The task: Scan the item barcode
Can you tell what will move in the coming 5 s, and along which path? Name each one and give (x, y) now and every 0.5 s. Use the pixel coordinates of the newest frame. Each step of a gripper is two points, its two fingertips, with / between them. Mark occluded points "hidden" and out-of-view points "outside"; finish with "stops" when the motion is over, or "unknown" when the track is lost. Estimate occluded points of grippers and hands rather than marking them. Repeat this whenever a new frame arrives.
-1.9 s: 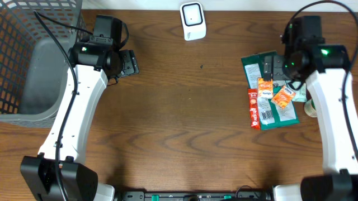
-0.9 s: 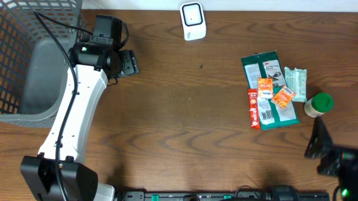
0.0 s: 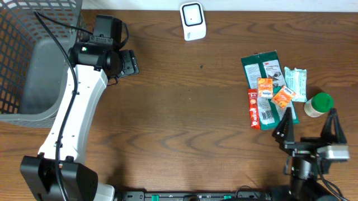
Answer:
robot's left gripper: (107, 71)/(130, 66) (107, 71)/(130, 66) (107, 71)/(130, 66) (107, 71)/(130, 66) (107, 71)/(130, 66) (107, 71)/(130, 66) (79, 69)/(109, 61) (36, 115)/(70, 107) (45, 152)/(75, 143) (36, 130)/(65, 125) (56, 109)/(78, 108)
robot's right gripper: (289, 108)/(329, 108) (270, 106)/(303, 107) (259, 114)/(290, 113) stops

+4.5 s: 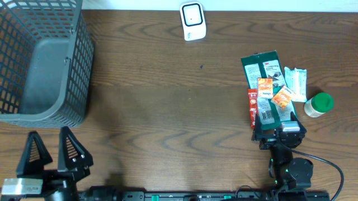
robot's left gripper: (36, 130)/(65, 125) (56, 109)/(78, 108) (78, 110)/(96, 104) (89, 119)/(108, 111) (91, 116)/(115, 113) (90, 113)/(114, 111) (91, 116)/(115, 113) stops

